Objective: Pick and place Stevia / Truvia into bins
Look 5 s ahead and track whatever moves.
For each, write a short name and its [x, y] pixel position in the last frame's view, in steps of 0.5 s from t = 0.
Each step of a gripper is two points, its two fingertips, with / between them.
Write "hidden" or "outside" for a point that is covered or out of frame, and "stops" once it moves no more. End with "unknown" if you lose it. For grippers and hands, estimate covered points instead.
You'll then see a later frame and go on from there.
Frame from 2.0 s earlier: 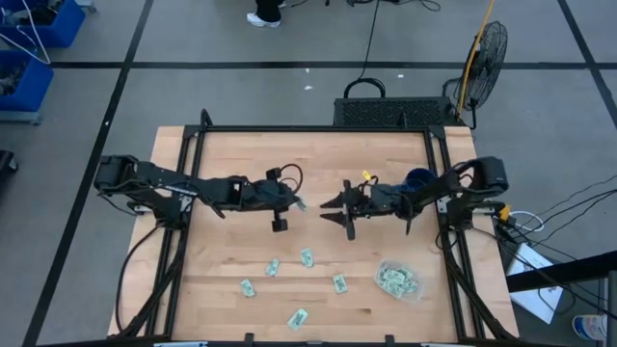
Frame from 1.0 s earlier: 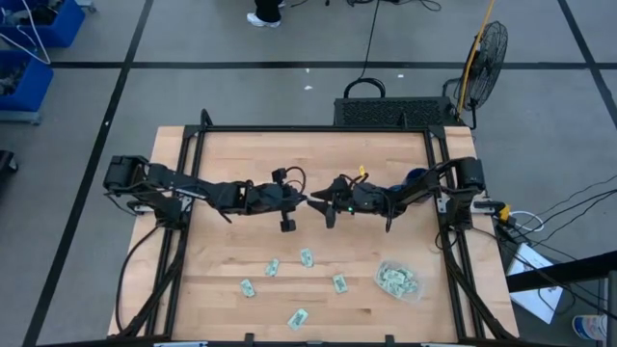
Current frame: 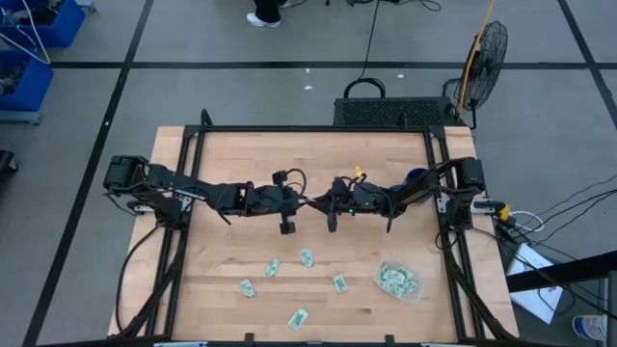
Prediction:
green sweetener packet: [308, 200] [343, 229] [379, 258] [394, 276] [395, 279] [396, 280] [396, 280] [396, 280] [396, 280] hidden hidden
green sweetener packet: [339, 283] [339, 283] [339, 283] [339, 283] [339, 283] [339, 283] [339, 283] [341, 283] [342, 283] [362, 282] [386, 280]
robot's left gripper: [306, 197]/[307, 202] [304, 192]/[306, 200] [304, 187]/[305, 195] stops
robot's right gripper: [308, 202]/[308, 201] [317, 205]/[317, 205] [371, 251]/[371, 251] [401, 278]/[401, 278] [401, 278]/[403, 275] [368, 252]/[369, 248] [343, 270]/[342, 264] [337, 281]/[335, 273] [339, 279]/[339, 279] [356, 268]/[356, 268] [384, 273]/[384, 273]

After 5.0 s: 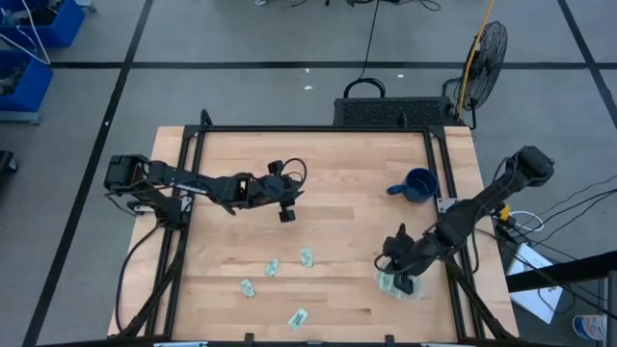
green sweetener packet: [307, 257] [307, 257] [307, 257] [307, 257] [307, 258] [308, 258] [310, 260] [310, 263] [325, 257] hidden hidden
robot's left gripper: [302, 183]/[303, 191] [302, 183]/[303, 191] [301, 191]/[303, 199] [282, 215]/[282, 223] [278, 223]/[278, 231] [277, 224]/[277, 232] [275, 228]/[275, 236] [275, 228]/[275, 236] [275, 228]/[275, 236] [277, 222]/[277, 230] [291, 216]/[292, 224]
robot's right gripper: [384, 273]/[384, 273] [387, 265]/[388, 264] [366, 249]/[367, 245] [328, 248]/[328, 243] [307, 255]/[304, 245] [304, 260]/[300, 246] [308, 271]/[303, 257] [309, 264]/[306, 256] [313, 258]/[312, 255] [377, 266]/[378, 264] [405, 289]/[407, 285]

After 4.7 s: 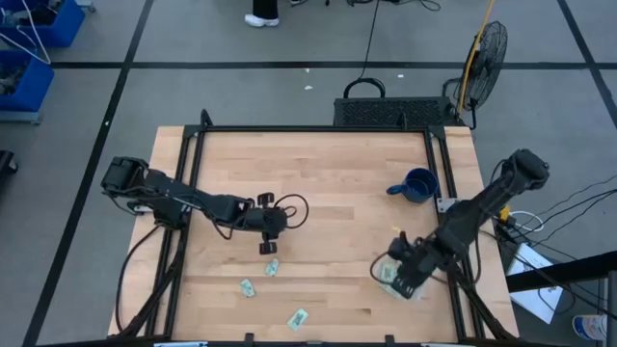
robot's left gripper: [283, 221]/[284, 229] [291, 213]/[292, 221] [291, 211]/[292, 219] [290, 211]/[290, 219] [289, 211]/[290, 219] [293, 202]/[293, 210] [300, 192]/[300, 200] [298, 192]/[299, 200] [277, 241]/[275, 248] [279, 252]/[277, 260] [276, 255]/[274, 262]
robot's right gripper: [399, 276]/[400, 275] [404, 290]/[407, 284] [408, 292]/[411, 286] [408, 284]/[412, 279] [401, 289]/[403, 285] [410, 293]/[416, 283] [402, 289]/[408, 280] [364, 247]/[368, 236] [356, 216]/[360, 204] [351, 195]/[357, 183] [351, 194]/[358, 183]

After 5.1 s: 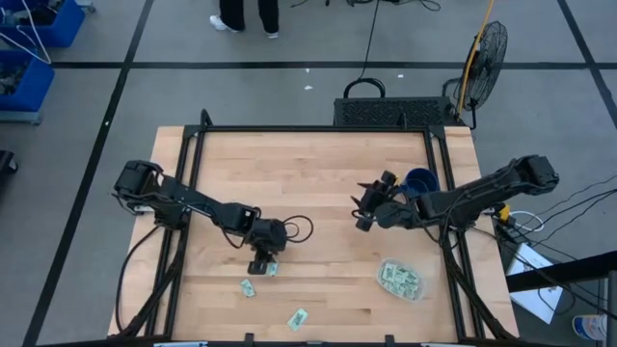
green sweetener packet: [273, 267] [291, 249] [309, 231] [323, 223] [330, 221] [331, 220] [332, 220] hidden hidden hidden [387, 275]
robot's left gripper: [276, 255]/[275, 262] [275, 259]/[274, 264] [304, 236]/[304, 236] [330, 216]/[330, 216] [338, 216]/[338, 216] [336, 216]/[336, 218] [333, 200]/[333, 211] [322, 186]/[323, 196] [320, 187]/[322, 197] [321, 186]/[322, 197] [302, 187]/[303, 198]
robot's right gripper: [352, 195]/[358, 184] [343, 220]/[345, 208] [347, 221]/[349, 210] [339, 223]/[342, 212] [330, 223]/[333, 213] [332, 219]/[332, 218] [333, 221]/[333, 220] [367, 243]/[367, 243] [395, 272]/[395, 272] [388, 281]/[389, 276] [377, 267]/[378, 260]

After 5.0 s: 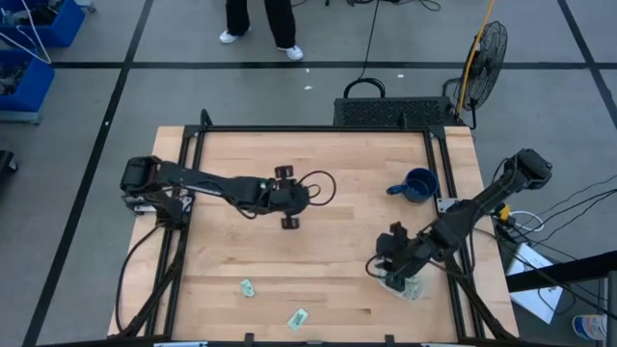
robot's left gripper: [302, 187]/[303, 198] [254, 230]/[257, 240] [240, 276]/[244, 285] [241, 283]/[246, 292] [244, 279]/[248, 289] [248, 276]/[249, 279] [277, 243]/[277, 246] [297, 218]/[297, 219] [302, 213]/[301, 216] [298, 212]/[297, 215] [306, 211]/[306, 213]
robot's right gripper: [377, 267]/[378, 260] [357, 247]/[357, 240] [353, 230]/[352, 223] [350, 214]/[350, 207] [342, 206]/[343, 199] [341, 211]/[341, 204] [319, 243]/[318, 235] [305, 233]/[305, 224] [301, 228]/[301, 218] [302, 222]/[304, 213] [301, 218]/[302, 210]

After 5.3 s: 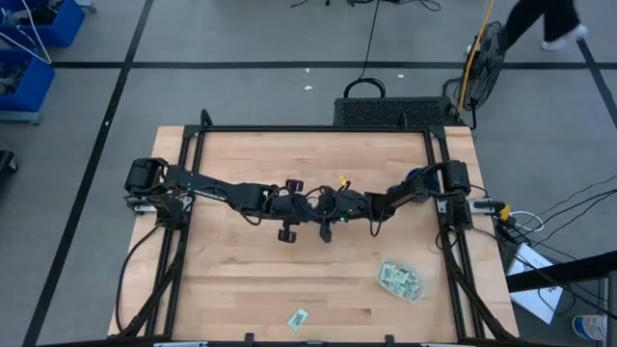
green sweetener packet: hidden [302, 222] [302, 222] [303, 221] [302, 221] [310, 219] hidden hidden hidden hidden [404, 282]
robot's left gripper: [306, 209]/[306, 212] [305, 210]/[305, 212] [304, 210]/[304, 213] [304, 208]/[304, 211] [304, 207]/[303, 209] [301, 207]/[301, 210] [300, 207]/[300, 210] [301, 207]/[301, 210] [304, 209]/[304, 212] [302, 241]/[301, 244] [294, 278]/[292, 281]
robot's right gripper: [302, 215]/[302, 214] [305, 222]/[305, 217] [308, 222]/[309, 212] [307, 224]/[307, 214] [306, 223]/[307, 216] [307, 220]/[307, 218] [369, 252]/[370, 250] [395, 276]/[396, 274] [394, 279]/[396, 273] [376, 272]/[376, 265] [358, 254]/[356, 247]

